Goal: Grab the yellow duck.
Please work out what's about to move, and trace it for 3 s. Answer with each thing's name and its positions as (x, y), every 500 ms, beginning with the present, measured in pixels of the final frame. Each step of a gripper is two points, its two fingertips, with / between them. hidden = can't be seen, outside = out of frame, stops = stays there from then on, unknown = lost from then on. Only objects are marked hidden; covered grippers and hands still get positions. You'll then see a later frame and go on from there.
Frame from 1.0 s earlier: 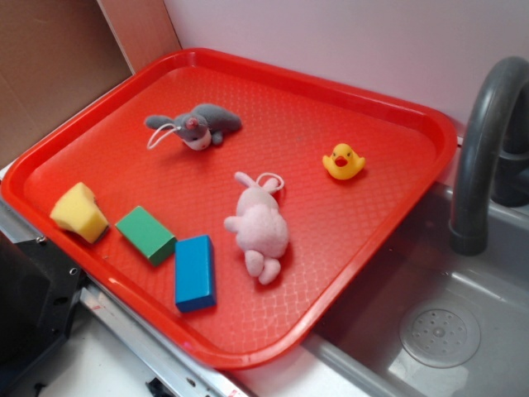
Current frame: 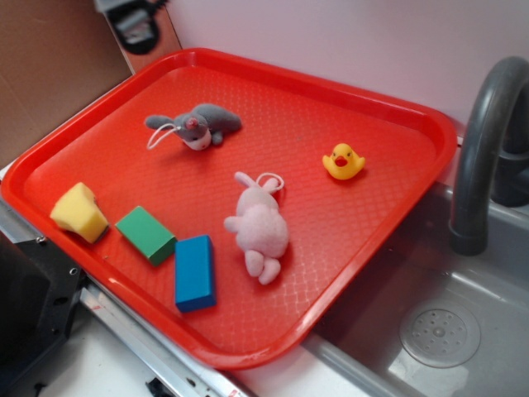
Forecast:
yellow rubber duck: (344, 162) (344, 162) (344, 162) (344, 162) (328, 141) (290, 90) (251, 38)
black robot gripper: (141, 49)/(144, 15) (267, 113)/(271, 68) (326, 161)/(338, 112) (329, 182)/(345, 131) (319, 172)/(334, 124) (292, 117)/(295, 80) (264, 61)/(255, 35)

